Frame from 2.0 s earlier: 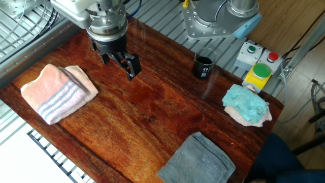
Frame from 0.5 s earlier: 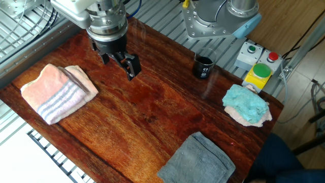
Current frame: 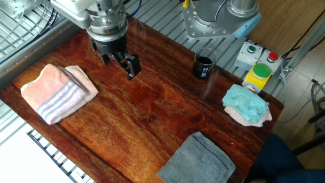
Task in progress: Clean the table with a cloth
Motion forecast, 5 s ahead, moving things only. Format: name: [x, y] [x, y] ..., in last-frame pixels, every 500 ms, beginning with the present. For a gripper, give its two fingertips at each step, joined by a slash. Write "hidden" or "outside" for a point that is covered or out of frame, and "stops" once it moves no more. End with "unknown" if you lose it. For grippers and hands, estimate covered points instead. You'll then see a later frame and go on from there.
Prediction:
gripper: [119, 70]/[119, 70] [131, 71]/[131, 71] [136, 71]/[136, 70] [137, 70]/[136, 70] [121, 72]/[121, 72] [86, 70]/[84, 70] [70, 67]/[69, 67] [75, 69]/[75, 69] [76, 76]/[60, 72] [63, 83]/[36, 80] [66, 89]/[39, 89]

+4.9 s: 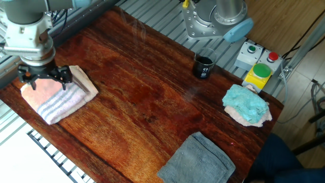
pink striped cloth: [59, 94] [59, 94] [59, 94] [59, 94] [65, 94] [69, 93] [70, 92] [67, 93] [65, 93] stops
gripper: [64, 88]/[36, 87] [72, 89]/[46, 91] [69, 89]/[44, 92] [64, 97]/[56, 98] [66, 96]/[66, 96] [85, 96]/[85, 96] [83, 95]/[82, 95] [77, 94]/[76, 94] [76, 92]/[55, 93] [68, 84]/[42, 89] [78, 85]/[52, 93]

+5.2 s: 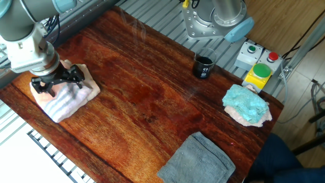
pink striped cloth: [64, 91] [64, 93] [63, 95] [62, 97] [62, 96] [76, 91] [96, 94] [107, 93] [122, 91] [136, 94] [144, 100]
gripper: [80, 87]/[55, 95] [79, 92]/[54, 99] [75, 100]/[50, 106] [66, 107]/[53, 109] [58, 106]/[58, 106] [69, 101]/[68, 101] [86, 103]/[86, 103] [106, 106]/[106, 106] [114, 101]/[114, 101] [127, 99]/[127, 99] [136, 110]/[136, 110]

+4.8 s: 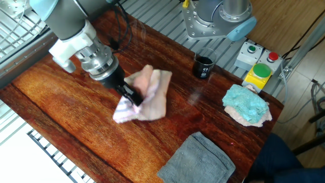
pink striped cloth: [144, 96] [139, 104] [120, 100] [116, 93] [123, 89] [124, 87] [125, 85] [131, 84] [142, 86] [148, 91] [141, 98]
gripper: [134, 103]/[134, 103] [132, 114]/[132, 114] [104, 107]/[104, 107] [102, 99]/[102, 99] [112, 95]/[112, 95] [122, 93]/[122, 93] [115, 89]/[115, 89] [114, 89]/[114, 89] [131, 89]/[131, 89] [143, 98]/[142, 98] [139, 113]/[138, 113]

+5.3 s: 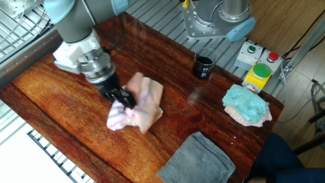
pink striped cloth: [137, 103] [128, 93] [128, 86] [145, 90] [160, 105] [164, 118] [165, 116] [163, 113] [162, 111] [160, 108] [158, 105]
gripper: [123, 110]/[123, 110] [107, 99]/[106, 99] [111, 94]/[111, 94] [139, 98]/[139, 98] [159, 118]/[159, 118] [156, 129]/[155, 129] [158, 123]/[157, 123] [155, 117]/[155, 116] [150, 113]/[149, 113] [147, 110]/[147, 110] [143, 106]/[143, 106]

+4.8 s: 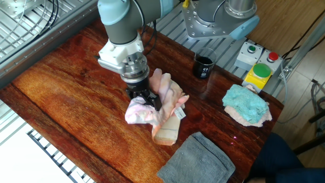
pink striped cloth: [159, 106] [157, 103] [150, 96] [144, 93] [137, 89] [121, 89] [107, 86] [107, 82] [122, 70] [128, 72] [131, 74]
gripper: [146, 108]/[146, 108] [140, 104]/[140, 104] [132, 99]/[132, 99] [125, 93]/[125, 93] [114, 89]/[114, 89] [102, 90]/[102, 90] [90, 90]/[89, 90] [90, 80]/[90, 80] [117, 72]/[115, 72] [133, 72]/[115, 69] [137, 66]/[122, 62]

